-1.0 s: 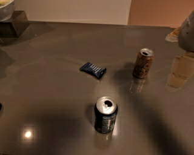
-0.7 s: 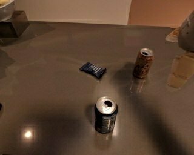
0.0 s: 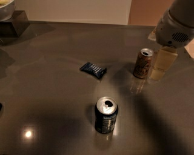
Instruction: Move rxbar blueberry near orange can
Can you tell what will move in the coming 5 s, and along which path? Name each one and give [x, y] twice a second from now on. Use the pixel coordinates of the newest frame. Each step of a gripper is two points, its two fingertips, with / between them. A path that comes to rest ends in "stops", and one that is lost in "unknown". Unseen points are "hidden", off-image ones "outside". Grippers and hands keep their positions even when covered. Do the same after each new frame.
blue snack bar: [93, 70] [93, 70] [93, 70] [93, 70] [93, 70] [93, 70] [93, 70] [93, 70] [93, 70] [94, 72] [102, 67]
robot gripper: [152, 82]/[149, 38] [137, 82]/[136, 41] [122, 81]/[123, 43] [110, 82]/[112, 47] [102, 87]/[105, 54] [97, 88]/[100, 56] [94, 87]/[97, 58] [94, 84]/[97, 62] [95, 79]/[96, 70] [98, 78]/[98, 71] [105, 73]/[106, 66]

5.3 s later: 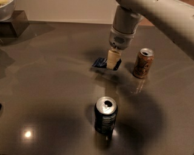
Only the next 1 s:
blue snack bar: [107, 64] [113, 63] [119, 62]
robot gripper: [110, 69]/[111, 63] [116, 68]/[117, 62] [122, 67]/[123, 61]

